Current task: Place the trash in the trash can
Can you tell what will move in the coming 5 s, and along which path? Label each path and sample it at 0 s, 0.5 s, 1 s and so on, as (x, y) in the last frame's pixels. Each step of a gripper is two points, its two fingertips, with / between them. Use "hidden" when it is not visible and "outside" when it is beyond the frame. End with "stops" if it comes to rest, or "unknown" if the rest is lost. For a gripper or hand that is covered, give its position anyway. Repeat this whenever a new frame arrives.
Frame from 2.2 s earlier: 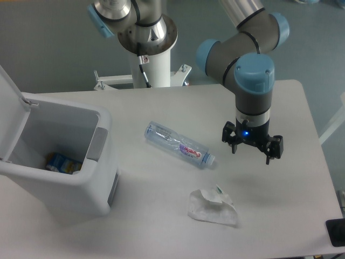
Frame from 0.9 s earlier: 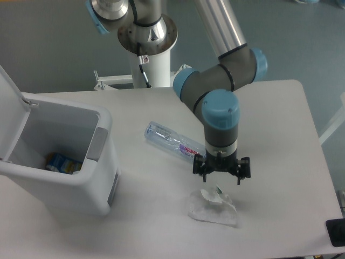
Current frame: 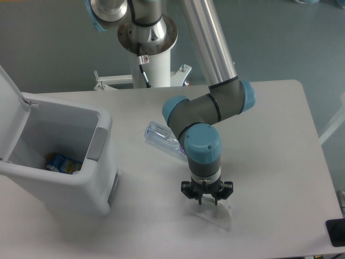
crumpled white wrapper: (210, 209) (208, 213) (198, 219) (171, 207) (116, 172) (73, 152) (73, 163) stops
gripper: (213, 201)/(205, 201) (209, 203)/(208, 203) (206, 213)/(206, 213) (189, 202)/(189, 202) (130, 162)/(130, 162) (83, 133)/(58, 125) (88, 133)/(46, 118) (186, 142)/(147, 139) (216, 137)/(184, 143) (218, 138)/(191, 149) (211, 135)/(187, 148)

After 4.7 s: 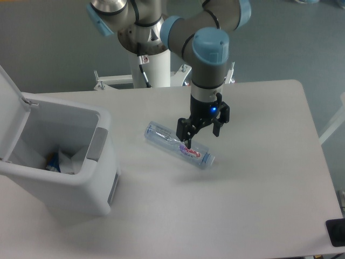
clear plastic water bottle: (179, 145) (179, 145) (179, 145) (179, 145) (182, 146) (199, 159) (221, 176) (193, 184) (127, 174) (81, 156) (66, 153)
gripper: (215, 134)/(189, 146) (211, 137)/(188, 152) (210, 143)/(189, 159) (209, 146)/(189, 162) (204, 155)/(201, 158) (222, 169)/(218, 173) (254, 189)/(249, 193) (237, 199)/(229, 202) (139, 193)/(130, 191) (77, 173)/(69, 169) (68, 172)/(60, 168)

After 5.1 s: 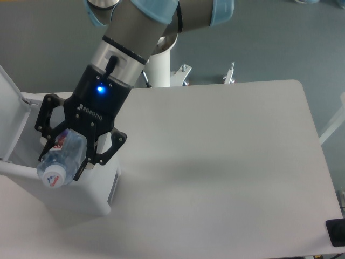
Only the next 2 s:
clear plastic water bottle: (64, 153) (68, 150) (72, 147) (74, 148) (75, 149)
gripper: (66, 173)/(58, 168) (66, 189)/(51, 180) (79, 189)/(36, 164) (117, 191)/(72, 170) (207, 189)/(162, 177)

